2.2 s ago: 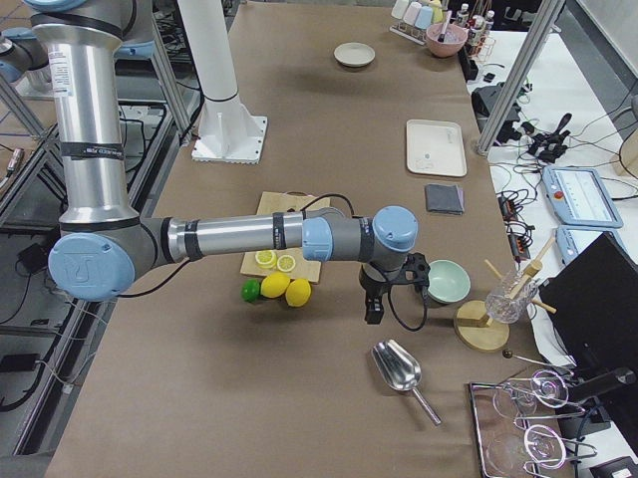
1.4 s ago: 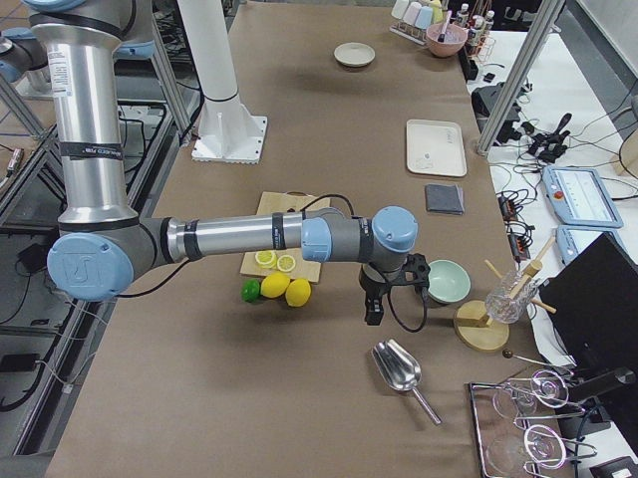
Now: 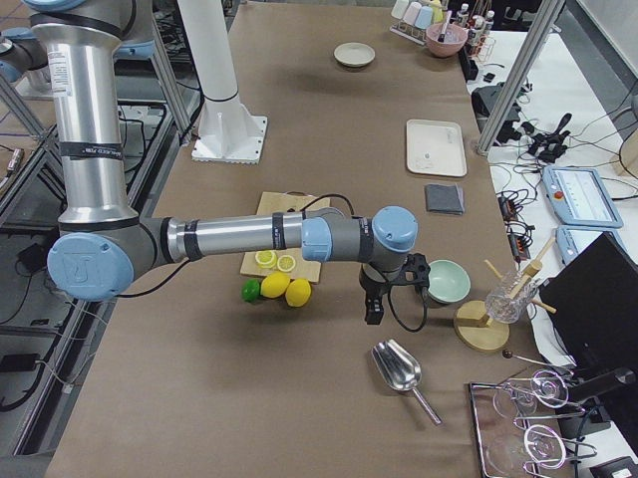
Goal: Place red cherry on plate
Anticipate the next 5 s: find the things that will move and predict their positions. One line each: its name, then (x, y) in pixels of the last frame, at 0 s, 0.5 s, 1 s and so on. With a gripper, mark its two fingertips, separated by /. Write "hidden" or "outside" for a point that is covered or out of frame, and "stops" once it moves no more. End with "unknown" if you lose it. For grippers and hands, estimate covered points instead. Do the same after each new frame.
cream round plate: (354, 55) (354, 55) (354, 55) (354, 55) (354, 55) (354, 55) (354, 56) (354, 57) (363, 65) (374, 75) (372, 95)
robot's left gripper: outside outside outside/(371, 6) (368, 28)/(365, 35) (364, 34)/(361, 42) (358, 40)/(356, 47) (356, 43)/(354, 49) (356, 48)/(356, 48) (368, 43)/(367, 43) (380, 50)/(380, 50) (367, 88)/(367, 88)
robot's right gripper: (367, 286)/(369, 319) (367, 286)/(369, 320) (367, 286)/(369, 320) (370, 284)/(371, 317) (372, 280)/(373, 313) (375, 278)/(376, 311) (378, 276)/(379, 309) (378, 275)/(380, 308) (379, 274)/(380, 307) (379, 270)/(381, 303) (379, 261)/(383, 293)

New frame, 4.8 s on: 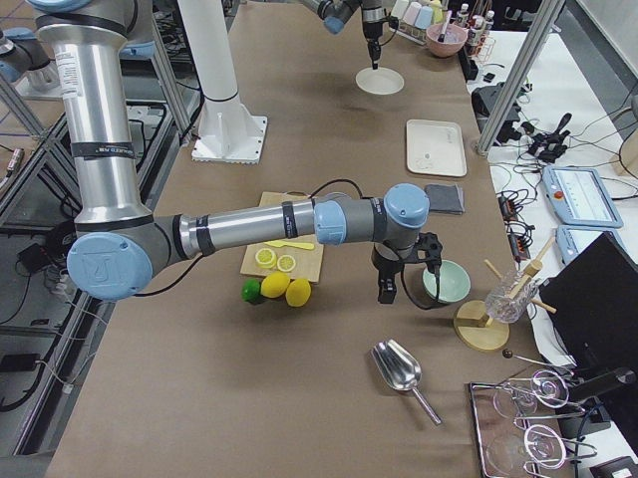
cream round plate: (380, 81) (364, 109) (351, 131) (348, 135) stops
dark red cherry pair: hidden hidden (296, 212) (296, 212) (296, 212) (296, 212) (296, 212) (301, 208) (313, 186) (329, 162) (343, 145)
robot's left gripper: (373, 71)/(373, 71) (358, 102)/(358, 102) (341, 119)/(342, 119) (349, 112)/(351, 117) (371, 90)/(375, 99) (378, 83)/(382, 92) (379, 81)/(382, 91) (379, 81)/(382, 91) (385, 70)/(387, 81) (390, 52)/(394, 63) (394, 28)/(398, 39)
robot's right gripper: (379, 267)/(382, 299) (382, 244)/(386, 273) (381, 196)/(384, 220) (353, 169)/(355, 191) (324, 184)/(323, 206) (307, 198)/(305, 219) (302, 205)/(301, 224) (304, 210)/(304, 214) (319, 190)/(318, 195) (334, 150)/(334, 154) (353, 138)/(353, 142)

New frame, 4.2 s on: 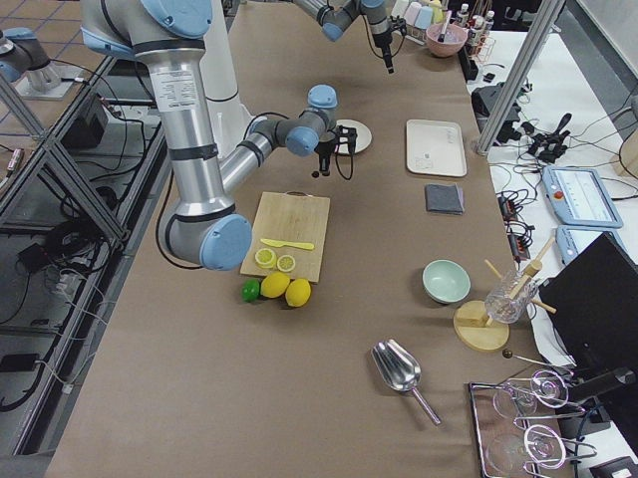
dark red cherry pair: (320, 173) (334, 156) (348, 139) (344, 138) (340, 138) stops
robot's left gripper: (387, 63)/(389, 75) (392, 44)/(396, 55) (395, 23)/(398, 35) (393, 22)/(396, 33) (392, 21)/(395, 32) (391, 12)/(395, 21) outside outside outside stops
robot's right gripper: (325, 174)/(325, 178) (341, 143)/(341, 146) (353, 137)/(353, 141) (342, 135)/(343, 138) (348, 125)/(349, 139) (368, 147)/(370, 166) (382, 208)/(389, 232) (369, 278)/(374, 310) (353, 316)/(355, 352) (352, 316)/(352, 352) (359, 303)/(360, 339)

